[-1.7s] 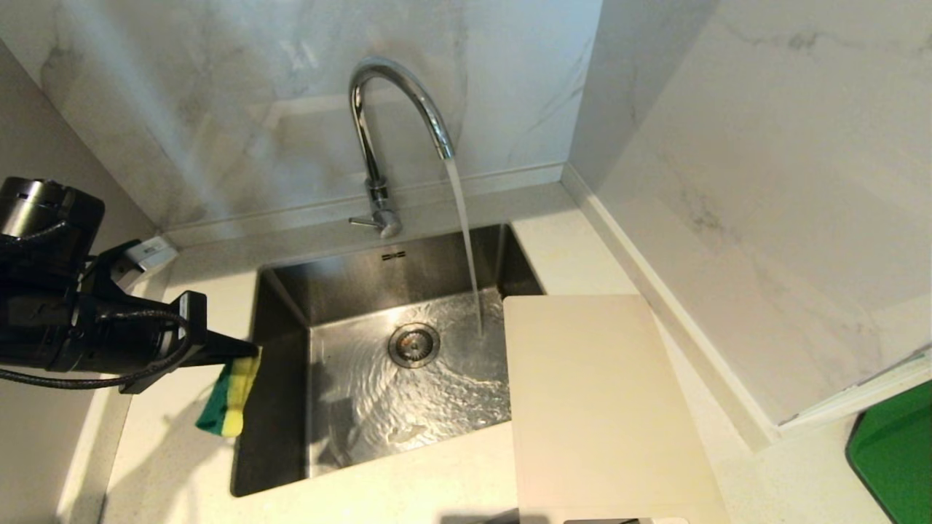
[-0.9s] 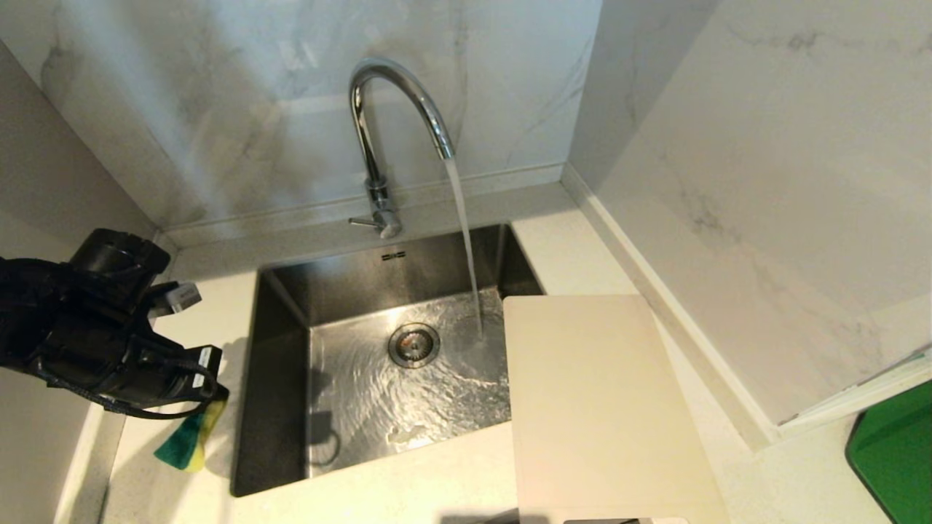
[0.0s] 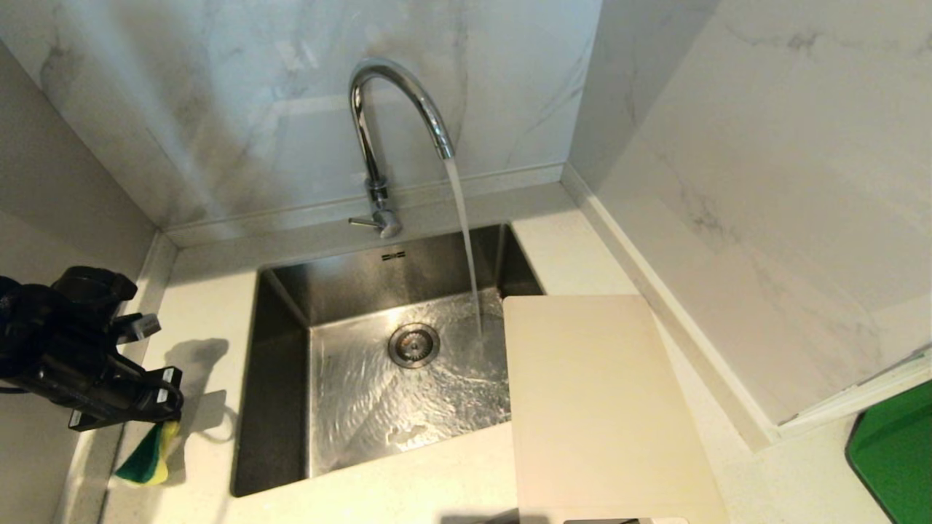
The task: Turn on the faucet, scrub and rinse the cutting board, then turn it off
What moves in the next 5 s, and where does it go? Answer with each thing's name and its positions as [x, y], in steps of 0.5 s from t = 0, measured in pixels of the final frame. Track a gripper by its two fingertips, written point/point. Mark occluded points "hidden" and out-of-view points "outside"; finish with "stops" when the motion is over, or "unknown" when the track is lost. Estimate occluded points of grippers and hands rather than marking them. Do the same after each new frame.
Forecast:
green and yellow sponge: [150, 451] [170, 444] stops
robot's left gripper: [171, 421]/[173, 420] [190, 421]/[192, 420] [177, 421]/[202, 414] [147, 395]/[203, 379] [207, 290]/[232, 275] [289, 180]/[289, 179] [333, 165]/[333, 164] [370, 208]/[370, 207] [382, 238]/[383, 238] [386, 238]/[387, 238] [386, 224]/[386, 224]

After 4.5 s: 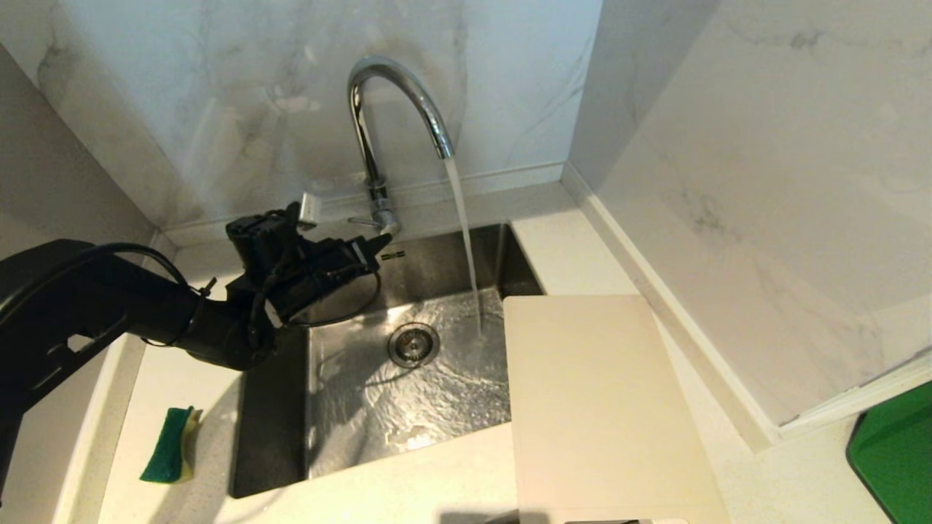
robot's left gripper: [387, 239]/[387, 239] [385, 223]/[386, 222] [378, 220]/[379, 220] [366, 211]/[366, 211] [355, 210]/[356, 210] [378, 207]/[379, 207] [373, 185]/[374, 185] [281, 152]/[282, 152] [161, 114]/[162, 114] [52, 85]/[54, 85] outside

